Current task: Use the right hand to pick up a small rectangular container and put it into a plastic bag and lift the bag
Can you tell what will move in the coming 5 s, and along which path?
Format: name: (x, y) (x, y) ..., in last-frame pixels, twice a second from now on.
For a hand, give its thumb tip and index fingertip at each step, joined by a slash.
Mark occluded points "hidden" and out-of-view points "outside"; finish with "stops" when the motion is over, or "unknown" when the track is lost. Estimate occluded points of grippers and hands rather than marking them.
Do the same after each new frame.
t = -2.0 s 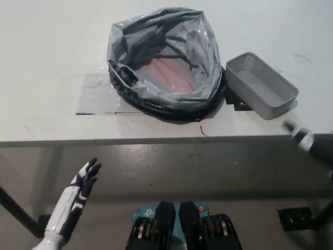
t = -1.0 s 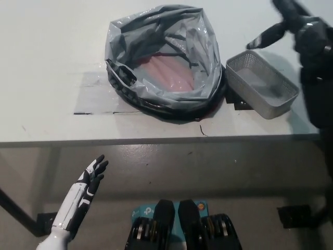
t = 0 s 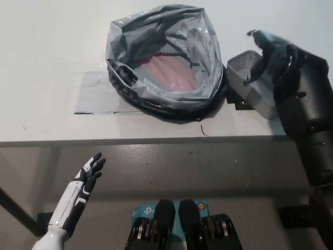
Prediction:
gray perforated rectangular container: (262, 84) (262, 84) (262, 84) (264, 83) (274, 77) (271, 74) (273, 69) (279, 66) (273, 68) (269, 61) (271, 39)
right hand: (245, 83)/(248, 33) (252, 77)/(256, 23) (244, 90)/(247, 40) (256, 105)/(262, 63) (261, 101)/(272, 61) (254, 89)/(273, 54) (257, 78)/(274, 61) (266, 63)/(290, 53) (266, 57)/(288, 61) (267, 49)/(285, 55) (276, 25)/(291, 36)

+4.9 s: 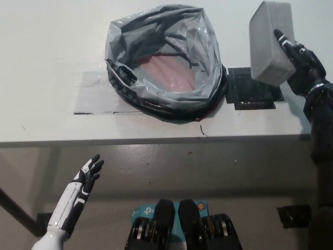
gray perforated rectangular container: (272, 44) (268, 18) (224, 1) hidden (143, 16) (157, 30) (153, 56) (158, 69) (164, 71) stops
left hand: (92, 178)/(99, 155) (92, 178)/(99, 155) (92, 176)/(99, 153) (92, 171)/(98, 147) (94, 172)/(100, 147) (97, 173)/(103, 149) (98, 173)/(104, 149) (98, 174)/(104, 149) (99, 174)/(104, 149) stops
right hand: (276, 31)/(291, 42) (276, 1)/(290, 14) (228, 0)/(242, 0) outside (122, 11)/(147, 0) (144, 32)/(158, 4) (147, 66)/(152, 22) (155, 77)/(157, 34) (159, 54)/(164, 14) (178, 22)/(193, 0) (194, 31)/(209, 0)

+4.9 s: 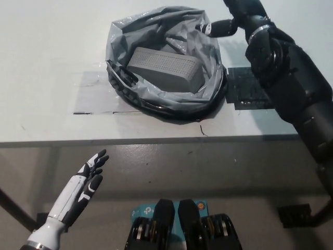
gray perforated rectangular container: (165, 70) (165, 70) (165, 70) (171, 68) (169, 69) (164, 73) (161, 74) (154, 56) (107, 29) hidden hidden
gray and black plastic bag: (166, 65) (166, 65) (166, 65) (168, 65) (168, 67) (167, 71) (165, 72) (159, 45) (110, 18) (121, 4) hidden
left hand: (100, 175)/(106, 150) (101, 176)/(106, 150) (102, 176)/(106, 151) (103, 178)/(107, 151) (104, 178)/(108, 151) (104, 178)/(108, 150) (104, 176)/(108, 148) (105, 175)/(109, 147) (106, 173)/(110, 146) (107, 175)/(111, 147) (113, 178)/(117, 150)
right hand: (196, 27)/(211, 0) (186, 45)/(201, 0) (187, 54)/(198, 4) (200, 59)/(213, 20) (203, 60)/(217, 35) (204, 64)/(219, 50) (203, 63)/(218, 51) (192, 24)/(207, 19) outside outside outside

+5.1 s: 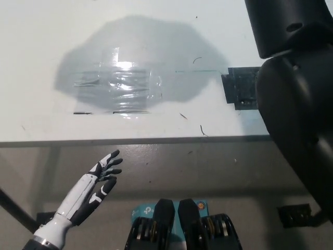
gray perforated rectangular container: hidden hidden (96, 47) hidden hidden (120, 72) (129, 73) (145, 68) (154, 67) (156, 67) (162, 67)
gray and black plastic bag: hidden (88, 9) (96, 35) (82, 40) (114, 48) (125, 61) (134, 59) (151, 56) (161, 55) (163, 55) (170, 58)
left hand: (115, 179)/(119, 151) (116, 180)/(119, 150) (117, 181)/(121, 151) (118, 180)/(122, 150) (119, 179)/(123, 150) (120, 176)/(124, 146) (120, 176)/(124, 145) (120, 176)/(124, 146) (122, 177)/(125, 147) (121, 177)/(125, 148) (121, 177)/(124, 149)
right hand: outside outside outside outside (113, 0)/(130, 0) (123, 28)/(143, 9) (132, 32)/(157, 1) outside outside (204, 42)/(223, 4) (246, 121)/(258, 65)

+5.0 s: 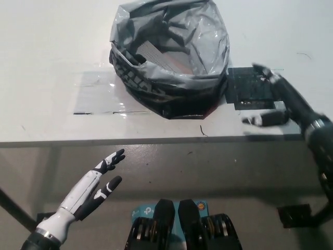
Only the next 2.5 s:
left hand: (121, 177)/(124, 149) (120, 177)/(123, 149) (118, 185)/(121, 158) (116, 196)/(118, 170) (115, 211)/(116, 185) (115, 219)/(115, 193)
right hand: (243, 121)/(253, 65) (290, 121)/(319, 58) (263, 169)/(293, 105) (241, 207)/(270, 145) (229, 220)/(252, 162) (223, 221)/(241, 162)

